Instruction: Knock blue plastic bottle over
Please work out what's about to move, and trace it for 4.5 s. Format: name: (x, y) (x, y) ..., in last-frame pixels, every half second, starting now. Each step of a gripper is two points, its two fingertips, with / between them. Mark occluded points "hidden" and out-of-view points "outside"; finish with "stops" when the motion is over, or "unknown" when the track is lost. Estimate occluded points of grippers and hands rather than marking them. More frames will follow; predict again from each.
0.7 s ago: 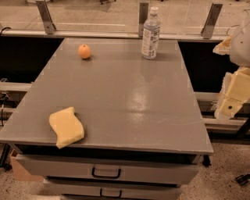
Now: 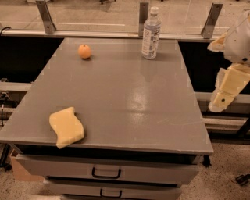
clear plastic water bottle: (151, 35) (151, 35) (151, 35) (151, 35) (151, 35) (148, 34) (145, 34) (124, 39) (116, 41) (116, 42)
robot gripper: (213, 109)/(209, 48) (198, 87)/(199, 34) (183, 71)/(189, 27) (169, 61)/(180, 24) (157, 54)/(172, 23) (149, 53)/(161, 24) (142, 52)/(150, 24) (149, 56)/(149, 26) (156, 61)/(152, 31) (159, 64)/(153, 34)

